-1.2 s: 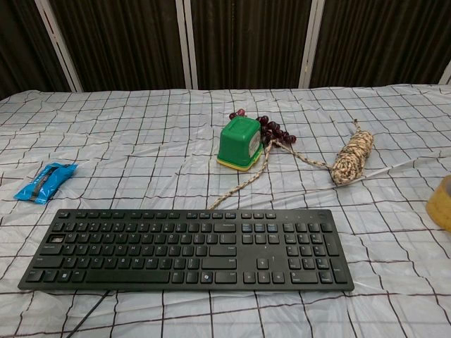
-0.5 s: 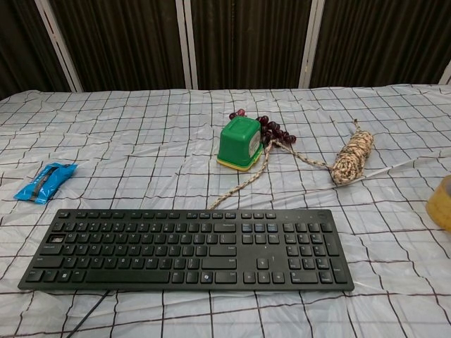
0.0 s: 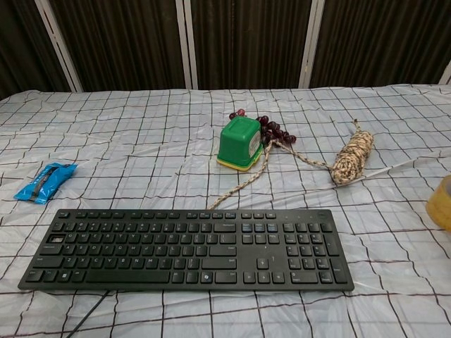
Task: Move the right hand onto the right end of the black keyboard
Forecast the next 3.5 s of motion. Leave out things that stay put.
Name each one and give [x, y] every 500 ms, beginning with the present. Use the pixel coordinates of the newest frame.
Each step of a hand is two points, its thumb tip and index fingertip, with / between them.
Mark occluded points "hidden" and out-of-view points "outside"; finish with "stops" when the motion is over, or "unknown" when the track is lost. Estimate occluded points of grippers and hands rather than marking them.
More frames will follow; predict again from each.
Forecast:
right robot hand: outside [450, 262]/[393, 191] [434, 288]/[370, 216] [395, 313]/[330, 241] [359, 310]/[303, 242] [339, 304]/[290, 246] [332, 307]/[287, 252] [332, 284]/[290, 231]

